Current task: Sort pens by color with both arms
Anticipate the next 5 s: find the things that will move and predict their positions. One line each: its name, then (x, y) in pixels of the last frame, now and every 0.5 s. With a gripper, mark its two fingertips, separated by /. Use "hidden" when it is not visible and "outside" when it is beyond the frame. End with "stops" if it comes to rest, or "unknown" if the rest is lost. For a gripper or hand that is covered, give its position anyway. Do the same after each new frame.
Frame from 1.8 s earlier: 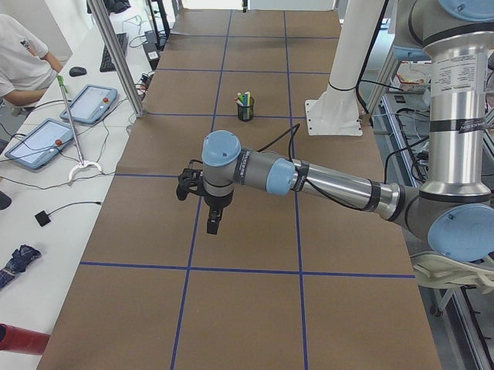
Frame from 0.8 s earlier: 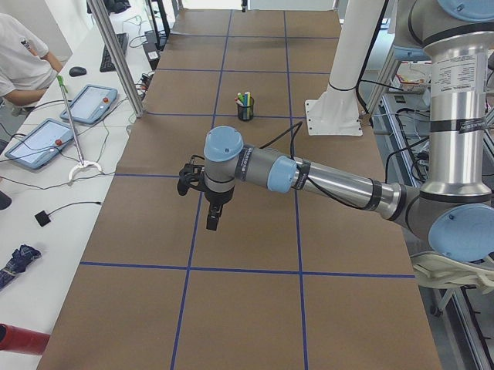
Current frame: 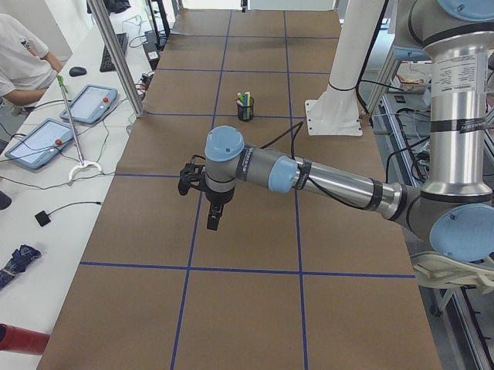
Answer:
robot's right gripper: (245, 13)/(243, 8) (244, 13)/(243, 9) (244, 13)/(243, 9) (242, 15)/(242, 12) (232, 31)/(232, 29) (235, 55)/(233, 54) (244, 77)/(239, 74) (249, 89)/(244, 87) (248, 93)/(243, 91) stops

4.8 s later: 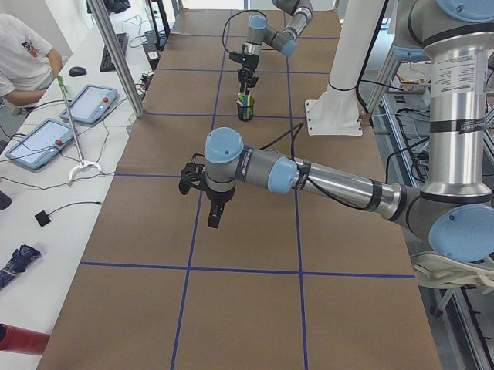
blue pen: (245, 106) (245, 106) (245, 106) (245, 104) (245, 98) (238, 81) (215, 79) (193, 76) (180, 77) (185, 84) (190, 91)
robot's left gripper: (215, 224)/(222, 199) (215, 223)/(222, 198) (215, 223)/(222, 198) (216, 221)/(222, 196) (216, 220)/(223, 195) (217, 219)/(223, 194) (216, 218)/(223, 192) (214, 215)/(222, 190) stops
robot's right gripper: (247, 96)/(242, 93) (248, 97)/(243, 94) (247, 97)/(245, 95) (247, 96)/(245, 95) (246, 92)/(244, 91) (241, 75)/(239, 74) (221, 57)/(220, 56) (194, 60)/(194, 58) (184, 73)/(185, 71) (192, 80)/(193, 79) (193, 82)/(194, 80)

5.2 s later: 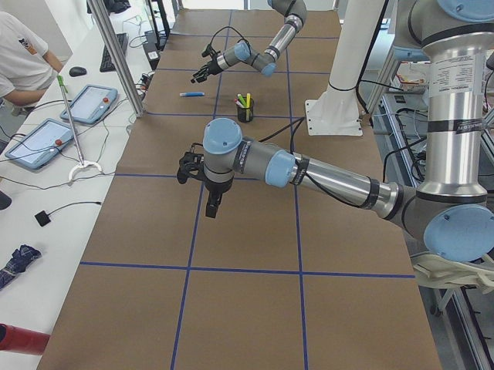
white pen with red cap: (242, 109) hidden hidden hidden (242, 109) (242, 109) (242, 109) (242, 108) (235, 104) (220, 94) (204, 85)
robot's left gripper: (212, 213)/(220, 189) (213, 193)/(214, 169) (224, 140)/(220, 120) (238, 111)/(232, 95) (242, 104)/(234, 90) (236, 103)/(228, 91) (237, 106)/(231, 97) (239, 105)/(235, 99) (233, 96)/(232, 94) (214, 77)/(212, 74) (202, 77)/(201, 74)
robot's right gripper: (192, 82)/(194, 78) (195, 72)/(197, 64) (204, 51)/(206, 47) (211, 43)/(213, 41) (212, 45)/(214, 42) stops

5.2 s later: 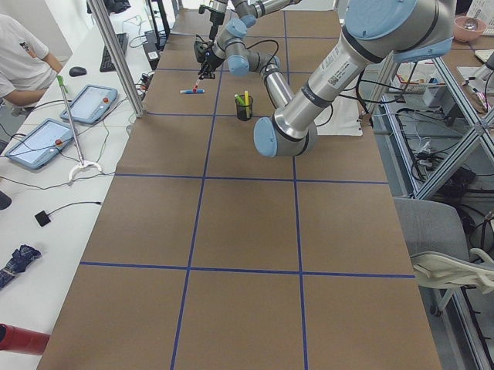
white pen with red cap: (198, 81) (192, 91) (189, 95) (190, 98) (194, 101) (194, 101) (194, 101) hidden hidden hidden hidden
robot's left gripper: (200, 79)/(200, 76) (196, 88)/(196, 85) (193, 93)/(192, 91) (193, 95)/(192, 92) (195, 89)/(194, 74) (186, 76)/(185, 61) (178, 99)/(179, 81) (178, 123)/(179, 102) (179, 128)/(179, 108) stops
robot's right gripper: (211, 47)/(213, 44) (210, 46)/(212, 42) (209, 45)/(211, 42) (209, 45)/(211, 42) (209, 45)/(211, 42) (206, 47)/(209, 46) (217, 60)/(221, 60) (237, 78)/(239, 78) (249, 89)/(249, 89) (246, 92)/(245, 90) (240, 94)/(237, 90)

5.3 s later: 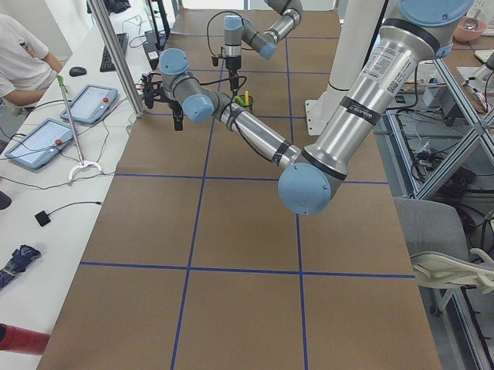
robot's right gripper: (235, 97)/(233, 92) (234, 98)/(232, 92) (233, 100)/(232, 95) (235, 100)/(234, 95) (236, 100)/(235, 98) (233, 95)/(232, 93) (221, 80)/(220, 78) (199, 72)/(199, 70) (181, 67)/(181, 65) (179, 77)/(179, 75) (187, 90)/(187, 88)

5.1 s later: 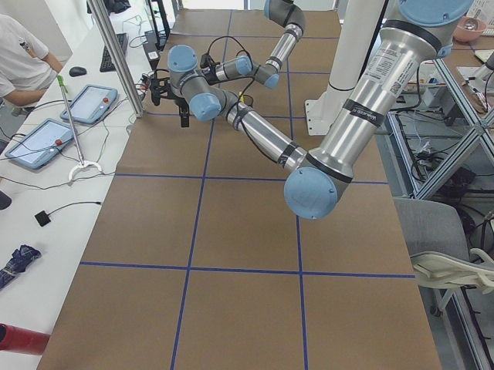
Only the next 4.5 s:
robot's left gripper: (185, 127)/(185, 106) (186, 129)/(185, 108) (186, 128)/(185, 107) (187, 126)/(185, 105) (195, 122)/(192, 102) (216, 112)/(212, 96) (225, 90)/(220, 79) (232, 92)/(228, 85) (242, 98)/(238, 92) (242, 98)/(240, 95)
robot's right gripper: (188, 91)/(188, 88) (189, 94)/(190, 92) (189, 95)/(190, 93) (193, 96)/(193, 86) (193, 85)/(194, 78) (195, 65)/(196, 60) (198, 45)/(200, 42) (204, 38)/(206, 34) stops

